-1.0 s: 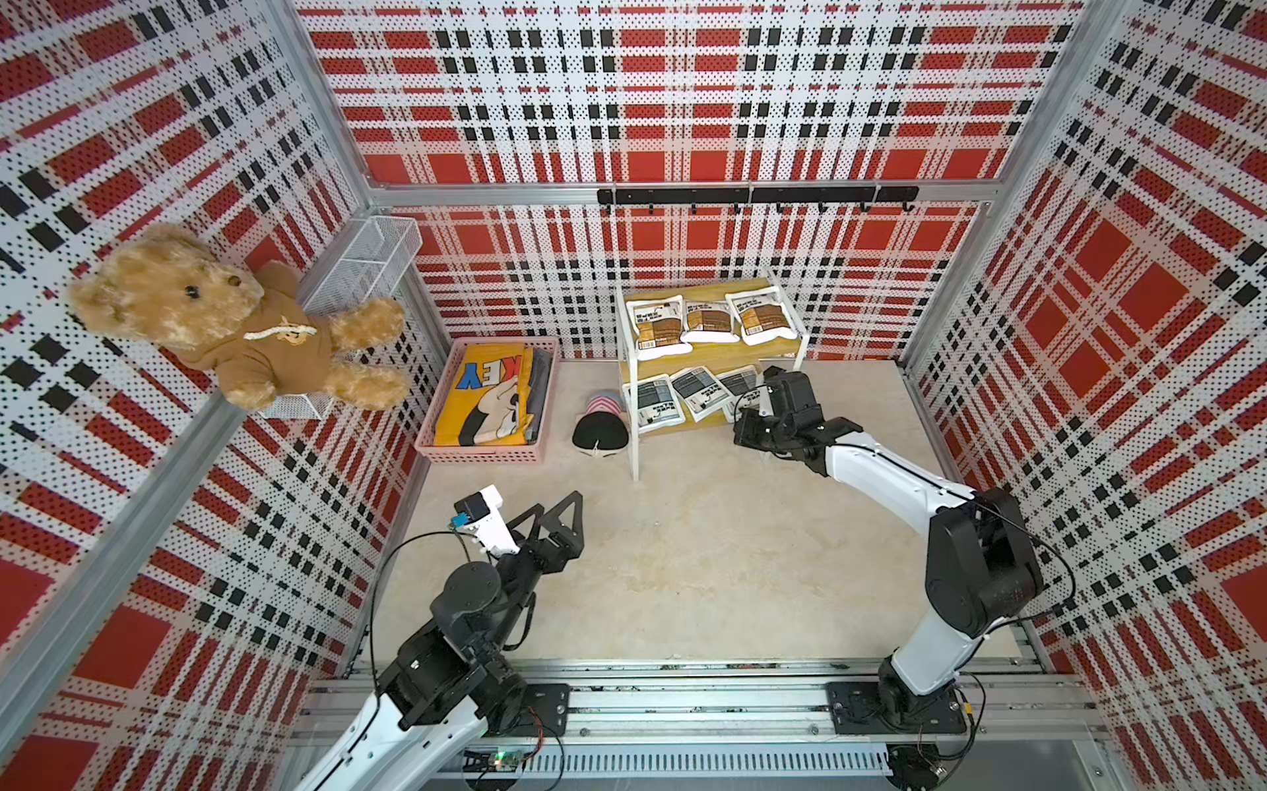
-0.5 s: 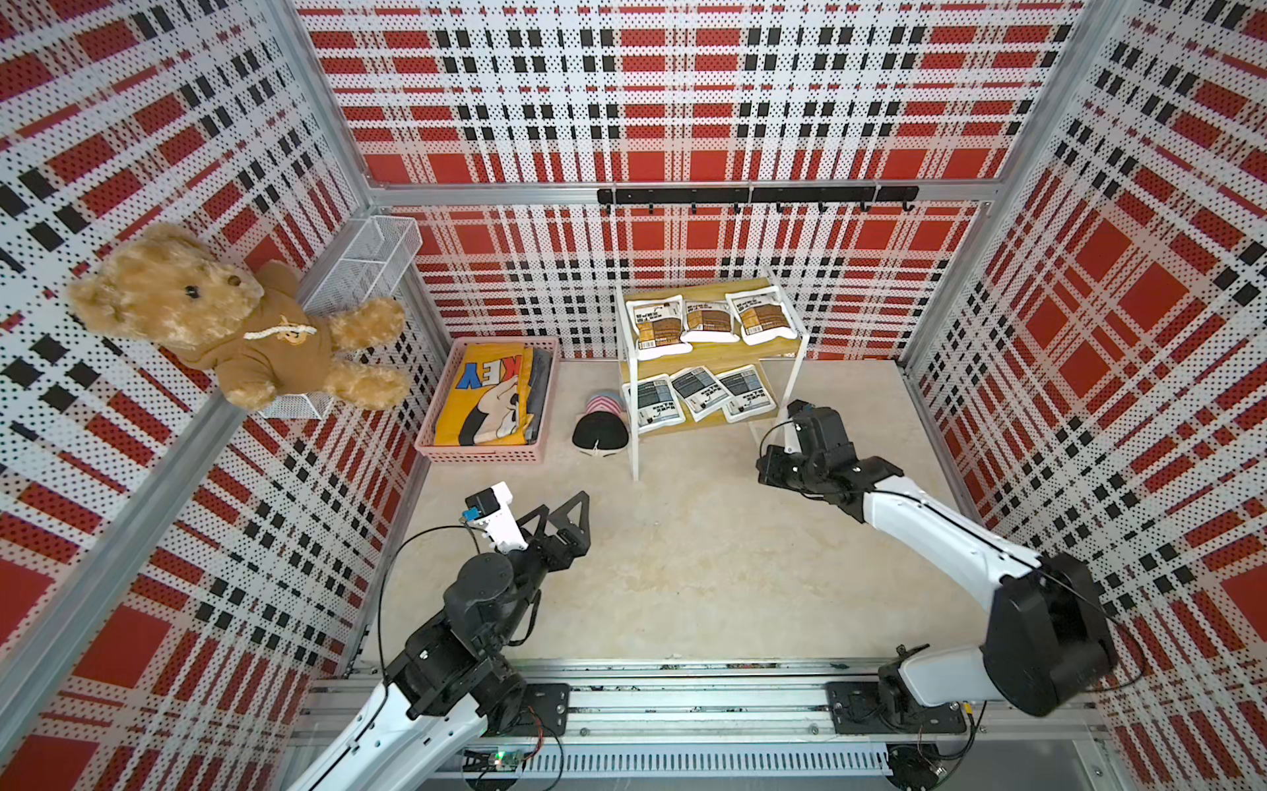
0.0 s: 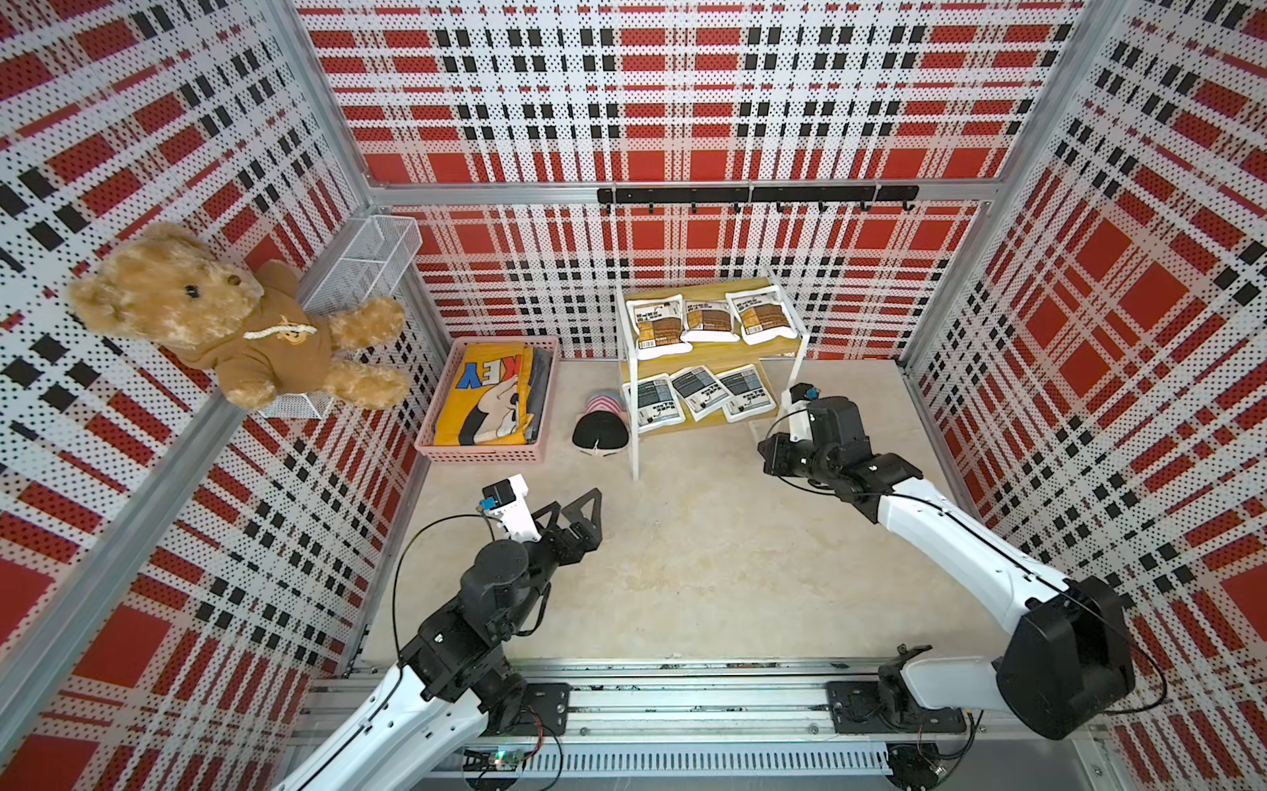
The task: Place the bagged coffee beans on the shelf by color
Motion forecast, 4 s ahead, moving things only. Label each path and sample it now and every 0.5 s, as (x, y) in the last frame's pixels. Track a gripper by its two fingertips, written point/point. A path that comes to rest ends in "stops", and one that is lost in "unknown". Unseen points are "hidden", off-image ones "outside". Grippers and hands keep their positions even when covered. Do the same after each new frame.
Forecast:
robot's left gripper: (558, 505)/(599, 492) (554, 502)/(597, 487) (512, 479)/(560, 456) (465, 486)/(512, 457) (466, 481)/(515, 457) (454, 488)/(504, 464) (444, 486)/(493, 463) (474, 475)/(524, 460) (485, 480)/(536, 470)
robot's right gripper: (759, 447)/(761, 447) (758, 431)/(761, 431) (848, 438)/(870, 446) (841, 445)/(874, 454) (838, 458)/(872, 462) (840, 454)/(875, 458) (827, 460)/(864, 459) stops

